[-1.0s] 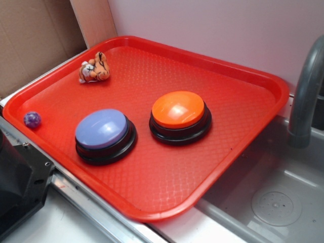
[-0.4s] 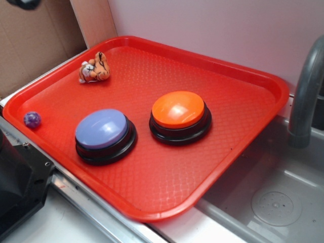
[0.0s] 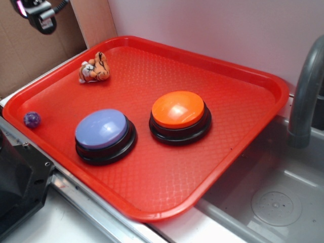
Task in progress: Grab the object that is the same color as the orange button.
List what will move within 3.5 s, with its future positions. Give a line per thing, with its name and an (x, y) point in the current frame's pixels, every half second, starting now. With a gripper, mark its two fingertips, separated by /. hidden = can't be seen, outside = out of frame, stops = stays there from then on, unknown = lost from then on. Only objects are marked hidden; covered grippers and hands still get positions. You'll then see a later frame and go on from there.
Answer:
orange plush tiger: (95, 70) (99, 69) (116, 62) (117, 61) (117, 61) (117, 61) (117, 61) (99, 58)
robot's right gripper: (37, 17)/(53, 30) (75, 45)/(83, 60) (102, 74)/(105, 88) (102, 79)/(104, 88) (90, 28)/(96, 43) (114, 47)/(121, 63) (121, 64)/(128, 77) (107, 68)/(114, 78)

